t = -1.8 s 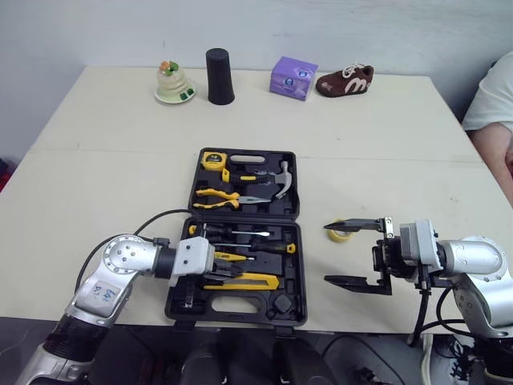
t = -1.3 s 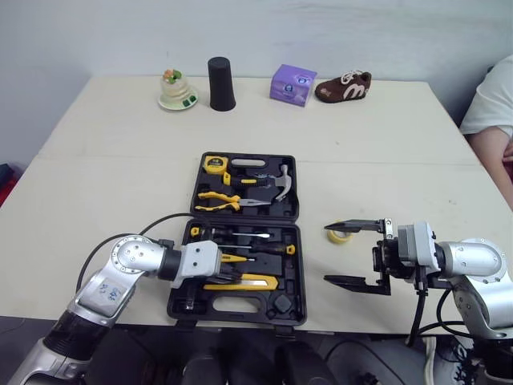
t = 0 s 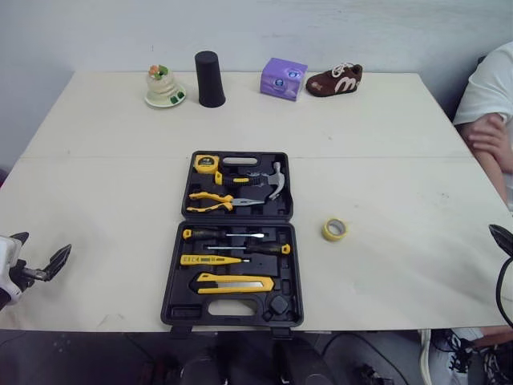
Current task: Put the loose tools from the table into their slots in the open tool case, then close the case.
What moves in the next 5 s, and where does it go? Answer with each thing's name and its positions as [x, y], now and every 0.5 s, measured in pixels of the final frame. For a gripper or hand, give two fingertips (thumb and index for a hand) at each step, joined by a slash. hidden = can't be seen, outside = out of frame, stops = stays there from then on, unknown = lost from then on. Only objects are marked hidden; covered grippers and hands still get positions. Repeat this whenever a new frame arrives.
yellow tape roll: [336, 229] [336, 229] [336, 229] [336, 229] [336, 229] [319, 247] [298, 269] [285, 291] [277, 305] [275, 304] [279, 302]
left gripper: [28, 233]/[71, 245] [150, 181]/[176, 216] [213, 204]/[232, 245] [234, 216]/[249, 261] [231, 221]/[245, 265] [217, 230]/[229, 277] [201, 241]/[211, 290] [192, 250]/[202, 299] [189, 257]/[201, 304] stops
right gripper: [511, 201]/[489, 225] [454, 176]/[434, 209] [362, 214]/[369, 253] [336, 225]/[349, 258] [332, 227]/[346, 258] [317, 245]/[328, 270] [299, 268]/[306, 285] [287, 290]/[292, 302] [278, 304]/[284, 313] stops
human hand: [491, 117]/[472, 128] [497, 122]/[483, 132] [501, 121]/[487, 130] [503, 128]/[484, 131] [503, 131]/[485, 131] [502, 130]/[483, 131] [499, 129]/[481, 131] [497, 130]/[478, 130] [494, 130]/[476, 130] [499, 142]/[484, 148] [506, 158]/[493, 171]

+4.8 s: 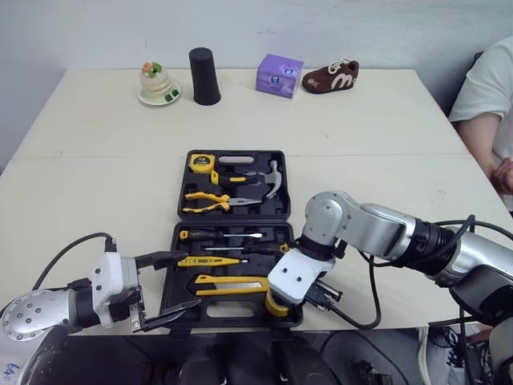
yellow tape roll: [279, 302] [280, 302] [281, 303] [281, 303] [286, 304] [285, 305] [283, 302] [297, 293] [313, 293] [310, 292] [307, 290]
black plastic tool case: [236, 241] [236, 241] [236, 241] [236, 241] [236, 241] [236, 241] [238, 239] [252, 233] [269, 233] [265, 232] [261, 230]
left gripper: [189, 254]/[201, 301] [191, 253]/[202, 300] [192, 252]/[202, 299] [193, 251]/[203, 298] [157, 223]/[176, 253] [145, 222]/[148, 225] [174, 221]/[177, 225] [200, 211]/[202, 215] [216, 209]/[218, 213] [204, 188]/[207, 191] [202, 178]/[205, 182]
right gripper: [280, 300]/[285, 310] [278, 301]/[283, 310] [276, 302]/[281, 310] [274, 303]/[278, 310] [281, 265]/[283, 270] [300, 220]/[300, 224] [291, 224]/[292, 230] [303, 216]/[304, 221] [318, 216]/[319, 221] [319, 201]/[320, 206] [314, 192]/[315, 196]
human hand: [507, 160]/[495, 174] [504, 157]/[492, 166] [502, 154]/[489, 159] [500, 151]/[486, 151] [506, 156]/[492, 156] outside outside outside outside outside outside

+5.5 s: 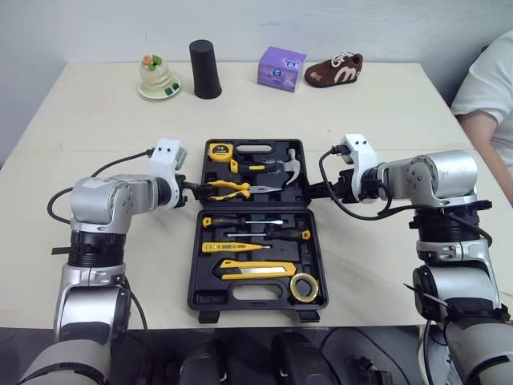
yellow tape roll: [304, 287] [302, 286] [305, 270] [303, 249] [302, 248] hidden hidden hidden hidden hidden hidden
black plastic tool case: [257, 228] [257, 228] [259, 208] [258, 181] [259, 217] [272, 229] [275, 229] [275, 229] [269, 222] stops
left gripper: [216, 186]/[217, 192] [215, 186]/[216, 192] [215, 173]/[216, 180] [201, 158]/[207, 164] [179, 181]/[195, 198] [111, 188]/[136, 202] [176, 174]/[183, 180] [216, 171]/[219, 175] [214, 183]/[216, 187] [241, 175]/[244, 179] [284, 170]/[287, 174]
right gripper: [301, 190]/[301, 195] [292, 187]/[293, 192] [296, 168]/[297, 174] [309, 150]/[304, 157] [330, 176]/[318, 191] [355, 218]/[342, 238] [342, 276]/[340, 284] [328, 280]/[329, 285] [322, 245]/[322, 250] [327, 242]/[327, 246] [334, 246]/[333, 250]

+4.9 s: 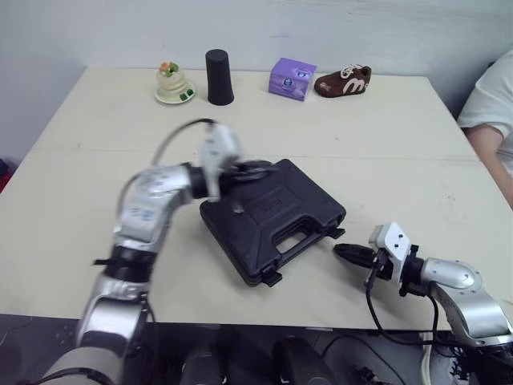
black plastic tool case: [271, 222] [271, 222] [270, 223] [265, 225] [261, 225] [267, 225] [269, 226] [267, 228] [265, 229] [263, 230] [260, 232]
left gripper: [273, 164]/[276, 168] [321, 196]/[322, 201] [325, 209]/[325, 214] [321, 210]/[321, 215] [304, 218]/[304, 223] [265, 244]/[264, 250] [261, 251]/[260, 256] [260, 255]/[259, 260] [260, 257]/[259, 262] stops
right gripper: [333, 246]/[333, 250] [333, 243]/[333, 247] [330, 238]/[329, 242] [322, 232]/[321, 236] [313, 242]/[312, 247] [294, 285]/[294, 291] [277, 286]/[277, 292] [262, 275]/[263, 281] [253, 264]/[253, 270] [266, 284]/[267, 290] [259, 290]/[260, 297]

